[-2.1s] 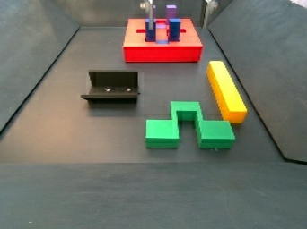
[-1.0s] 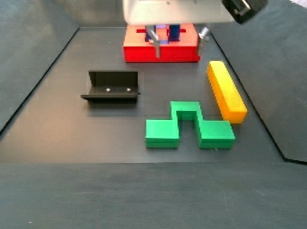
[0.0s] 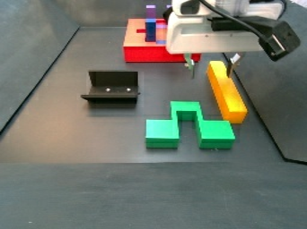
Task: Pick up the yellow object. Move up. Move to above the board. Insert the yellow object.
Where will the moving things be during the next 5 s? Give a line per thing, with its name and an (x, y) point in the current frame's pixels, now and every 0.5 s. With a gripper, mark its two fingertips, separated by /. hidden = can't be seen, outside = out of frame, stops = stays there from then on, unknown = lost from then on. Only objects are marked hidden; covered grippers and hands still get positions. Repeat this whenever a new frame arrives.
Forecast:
yellow bar: (226, 91) (226, 91) (226, 91) (226, 91) (226, 91) (226, 91) (226, 90) (224, 91) (223, 90) (228, 76) hidden
gripper: (192, 76)/(226, 76) (200, 78)/(235, 77) (208, 82)/(241, 82) (210, 86)/(244, 85) (207, 90)/(240, 88) (206, 91)/(239, 90) (213, 90)/(228, 89) (213, 90)/(228, 90) (211, 90)/(226, 90) (215, 77)/(231, 77) (232, 25)/(251, 25)

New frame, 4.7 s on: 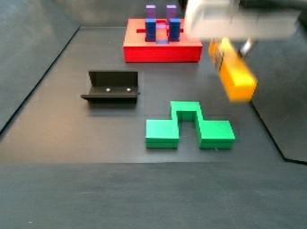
yellow bar: (232, 66) hidden hidden hidden hidden hidden hidden hidden (163, 0) (158, 1) (159, 5)
gripper: (218, 65)/(235, 65) outside outside outside outside outside outside outside outside outside (152, 6)/(164, 6)

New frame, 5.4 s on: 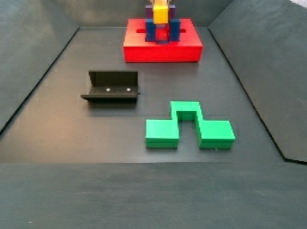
yellow bar: (161, 8) (161, 8) (161, 7) (161, 10) (161, 15) (160, 20) (160, 22) (160, 24) (160, 25) stops
gripper: (154, 9)/(165, 9) (154, 10)/(166, 9) (154, 9)/(165, 9) (154, 11)/(166, 10) (153, 15)/(164, 14) (153, 20)/(164, 19) (153, 24)/(164, 23) (154, 24)/(165, 23) (153, 26)/(164, 25) stops

